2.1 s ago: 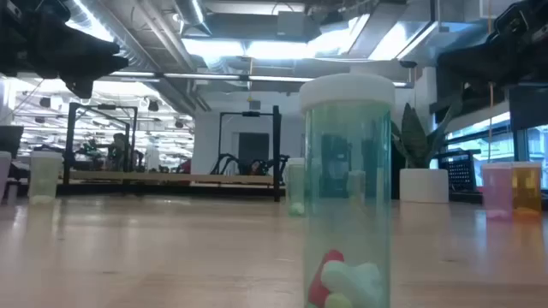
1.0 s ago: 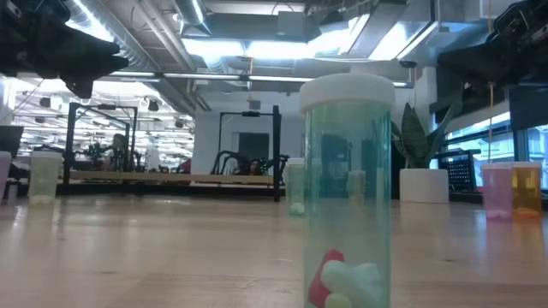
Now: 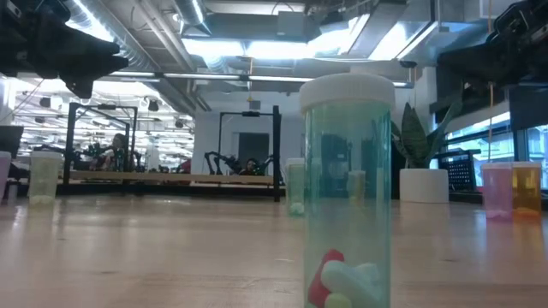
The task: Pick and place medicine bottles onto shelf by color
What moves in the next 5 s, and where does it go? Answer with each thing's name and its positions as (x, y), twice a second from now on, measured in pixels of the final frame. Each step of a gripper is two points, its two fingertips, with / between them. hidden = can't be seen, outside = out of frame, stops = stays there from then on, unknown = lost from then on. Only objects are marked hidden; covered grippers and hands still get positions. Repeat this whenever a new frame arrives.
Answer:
robot's left gripper: (128, 63)/(120, 51) outside outside outside (118, 10)/outside (120, 7)/outside (111, 15)/(107, 0) (77, 56)/(66, 46) (72, 78)/(61, 70) (69, 97)/(61, 90) (65, 100)/(53, 92)
robot's right gripper: (437, 60)/(436, 61) (437, 60)/(436, 61) (437, 59)/(436, 61) (439, 27)/(438, 28) (413, 22)/(413, 24) (399, 21)/(399, 23) stops

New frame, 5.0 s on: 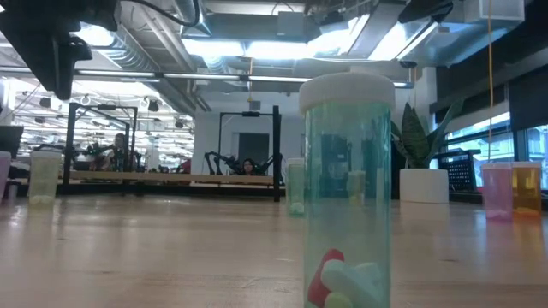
pale yellow medicine bottle: (44, 177) (44, 177) (44, 177) (44, 177) (45, 177) (47, 177) (49, 176) (69, 115) (104, 67) (124, 84) (134, 95)
robot's left gripper: (65, 100)/(53, 92) (63, 120)/(49, 117) (56, 140)/(42, 140) (49, 159)/(35, 161) (46, 164)/(34, 165) (45, 164)/(37, 165) (49, 162)/(42, 162) (70, 99)/(65, 95) (100, 57)/(101, 53) (123, 74)/(128, 73) (134, 90)/(139, 90)
robot's right gripper: (398, 21)/(398, 22) (398, 21)/(398, 22) (398, 21)/(398, 22) (398, 21)/(398, 22) (398, 21)/(398, 22) (398, 21)/(398, 22) (398, 20)/(398, 22) (398, 21)/(398, 22) (396, 18)/(395, 19) outside outside

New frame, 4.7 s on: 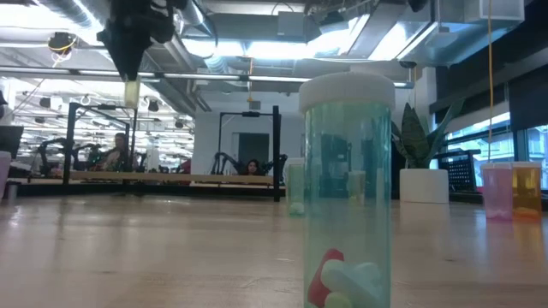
pale yellow medicine bottle: (132, 92) (135, 98) (138, 104) (144, 110) (149, 124) (145, 139) (141, 149) (139, 154) (140, 155) (140, 155) (145, 156)
robot's left gripper: (128, 82)/(132, 81) (134, 94)/(139, 94) (133, 95)/(139, 95) (141, 97)/(147, 98) (147, 118)/(154, 119) (137, 132)/(144, 134) (138, 138)/(145, 140) (135, 145)/(143, 147) (136, 145)/(143, 147) (136, 145)/(143, 147) (141, 146)/(148, 147)
robot's right gripper: outside outside (283, 19)/(283, 20) (269, 35)/(269, 36) stops

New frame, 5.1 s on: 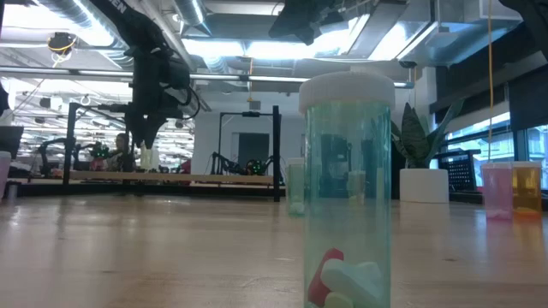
robot's left gripper: (142, 146)/(149, 147) (144, 147)/(149, 148) (139, 147)/(145, 148) (137, 150)/(143, 151) (138, 152)/(145, 153) (136, 152)/(147, 154) (143, 139)/(157, 140) (158, 89)/(170, 87) (150, 32)/(156, 19) (131, 18)/outside (94, 4)/outside
robot's right gripper: (269, 35)/(269, 36) (269, 35)/(269, 36) (269, 35)/(269, 36) (269, 35)/(269, 37) (269, 35)/(269, 37) (269, 35)/(269, 37) (269, 35)/(269, 36) (269, 35)/(269, 37) (269, 35)/(269, 36) (274, 8)/(273, 10) outside

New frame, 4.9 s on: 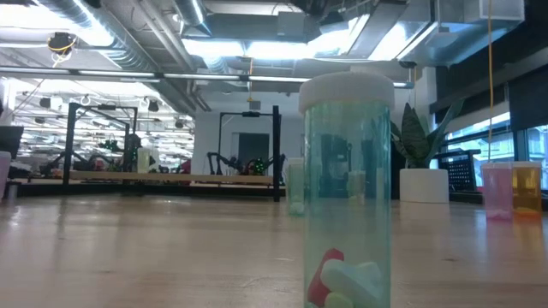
robot's left gripper: (96, 7)/outside outside outside stops
robot's right gripper: (294, 2)/(293, 4) outside outside outside (301, 34)/(323, 57) (270, 95)/(308, 105) (270, 122)/(309, 129) (282, 138)/(319, 141) (280, 150)/(317, 152) (281, 173)/(318, 172) (280, 175)/(315, 173)

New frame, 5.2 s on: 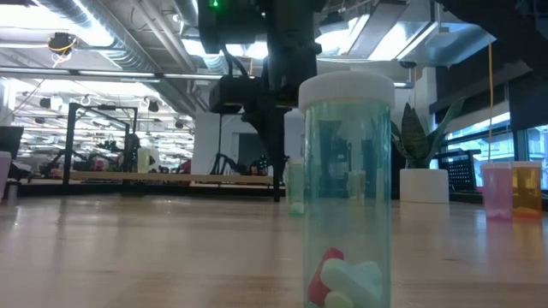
teal medicine bottle: (300, 187) (300, 187) (300, 187) (298, 187) (286, 157) (274, 104) (265, 76) (269, 70) (255, 116) (250, 159) (251, 175)
robot's right gripper: (281, 176)/(316, 174) (280, 177)/(316, 175) (286, 177)/(310, 176) (286, 177)/(304, 176) (266, 135)/(284, 139) (270, 96)/(283, 105) (261, 59)/(269, 68) (264, 61)/(269, 67) (249, 105)/(252, 108) (249, 158)/(252, 158) (247, 166)/(250, 166)

